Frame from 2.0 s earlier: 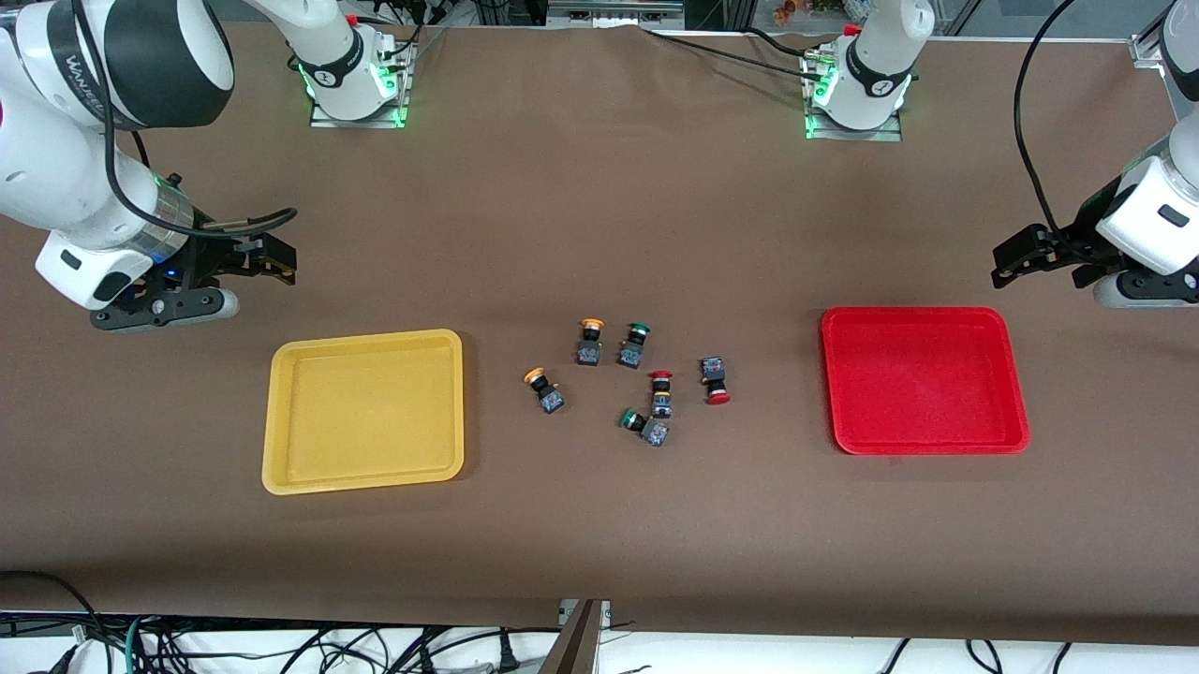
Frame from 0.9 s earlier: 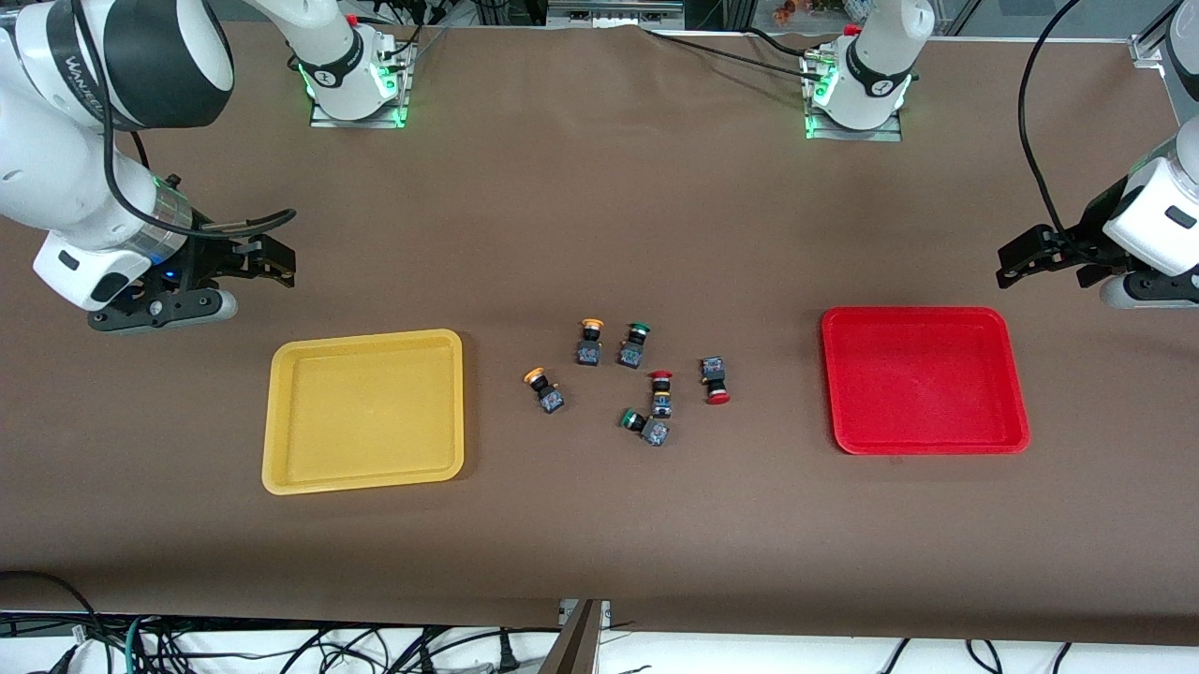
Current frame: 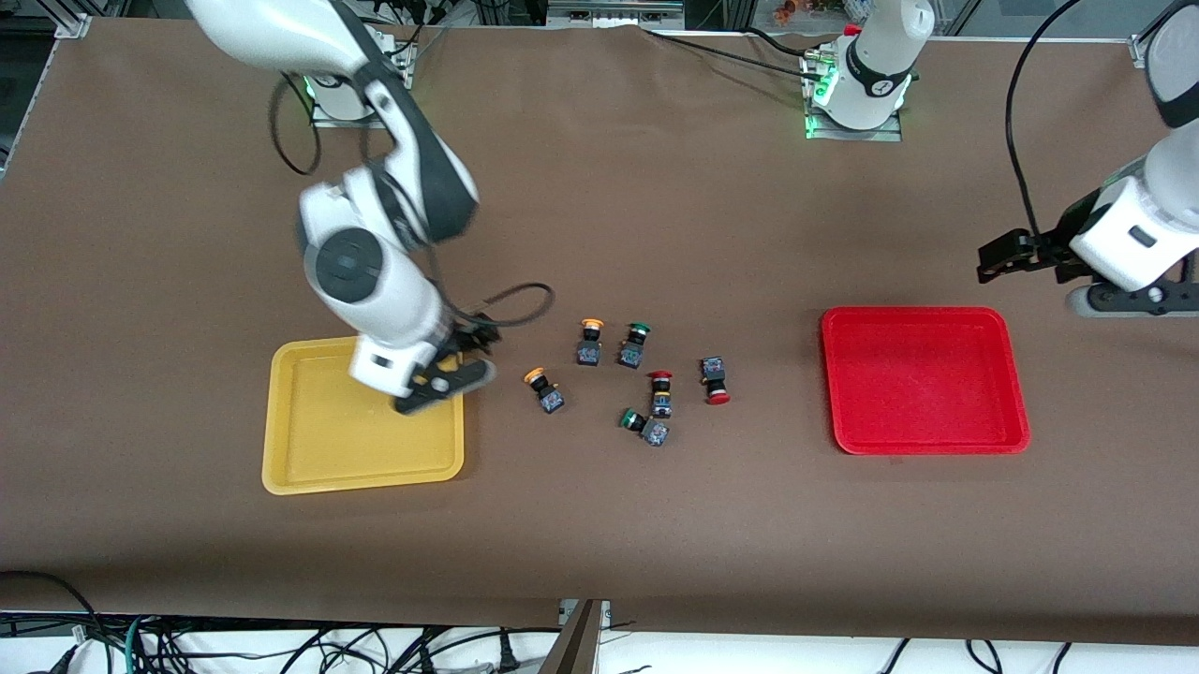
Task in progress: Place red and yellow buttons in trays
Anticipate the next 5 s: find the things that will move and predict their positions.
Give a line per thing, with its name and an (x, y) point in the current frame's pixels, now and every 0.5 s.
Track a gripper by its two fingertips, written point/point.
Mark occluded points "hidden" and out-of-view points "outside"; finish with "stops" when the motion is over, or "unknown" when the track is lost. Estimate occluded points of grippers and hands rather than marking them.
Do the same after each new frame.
yellow push button: (543, 389) hidden hidden hidden hidden hidden hidden (358, 429) stops
red push button: (714, 380) (714, 380) (714, 380) hidden hidden hidden hidden hidden (901, 373) (896, 374) hidden
robot's left gripper: (977, 277)/(1049, 277) (843, 338)/(903, 342) (728, 363)/(780, 363) (702, 370)/(752, 369) (697, 378)/(747, 377) (691, 383)/(732, 383) (715, 386)/(736, 386) (866, 382)/(889, 386) (885, 374)/(906, 378) (873, 378)/(921, 389) (812, 369)/(862, 382)
robot's right gripper: (434, 377)/(488, 354) (510, 421)/(557, 398) (534, 408)/(579, 386) (536, 410)/(571, 393) (495, 407)/(516, 397) (373, 437)/(393, 424) (363, 432)/(410, 409) (472, 374)/(522, 375) (561, 329)/(608, 340) (566, 332)/(611, 342) (576, 340)/(595, 344)

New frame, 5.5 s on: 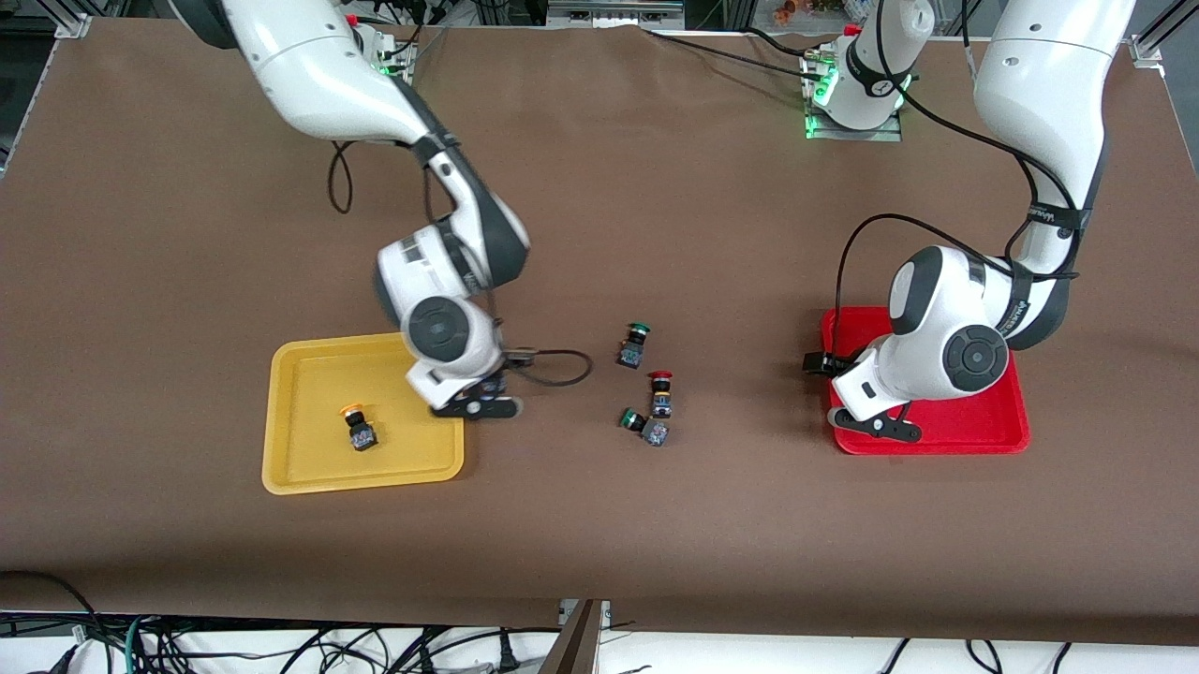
red push button: (661, 393) (661, 393) (661, 393) (661, 393) (661, 393) hidden hidden hidden hidden (935, 382) (935, 382)
robot's left gripper: (810, 369)/(860, 380) (810, 369)/(860, 380) (807, 369)/(858, 380) (773, 371)/(824, 381) (653, 386)/(703, 393) (649, 402)/(696, 408) (656, 403)/(679, 406) (699, 409)/(717, 411) (891, 391)/(910, 397) (903, 383)/(924, 389) (901, 386)/(953, 403)
robot's right gripper: (481, 366)/(503, 365) (399, 396)/(424, 393) (370, 400)/(424, 393) (305, 361)/(369, 354) (249, 306)/(318, 299) (229, 296)/(295, 290) (219, 299)/(285, 293) (213, 300)/(281, 293) (207, 301)/(276, 294) (193, 304)/(262, 299) (176, 302)/(249, 300)

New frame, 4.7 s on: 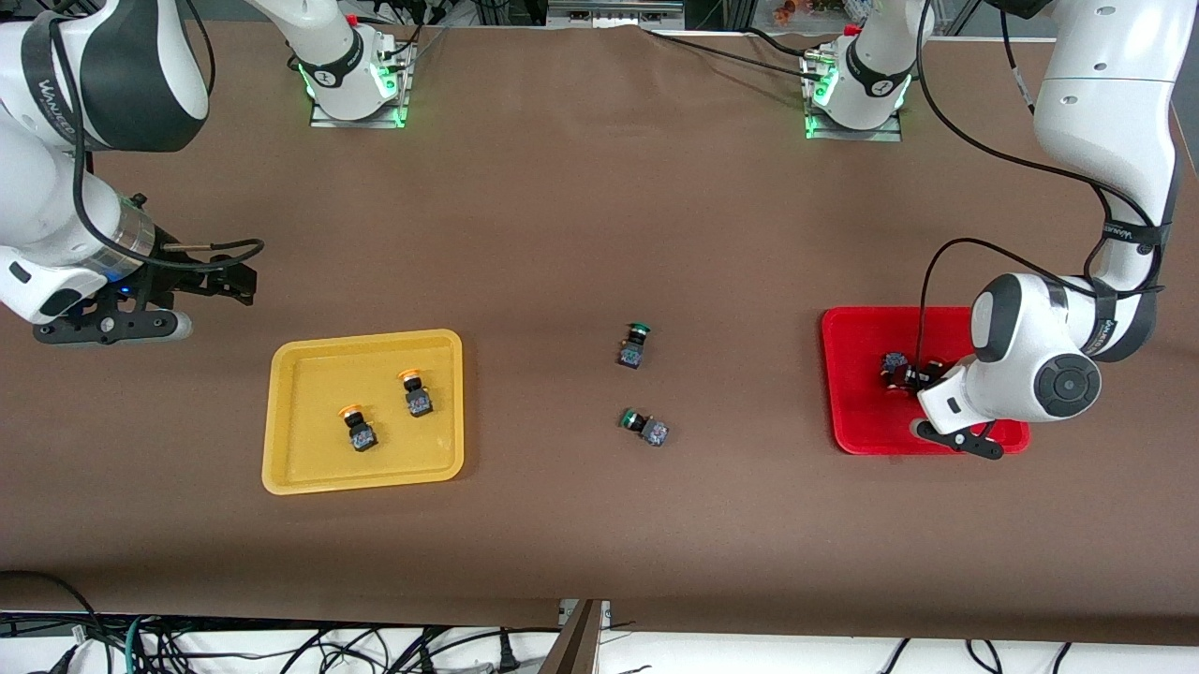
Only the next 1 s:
robot's left gripper: (900, 382)/(935, 392) (925, 379)/(983, 397) (1048, 313)/(1134, 328)

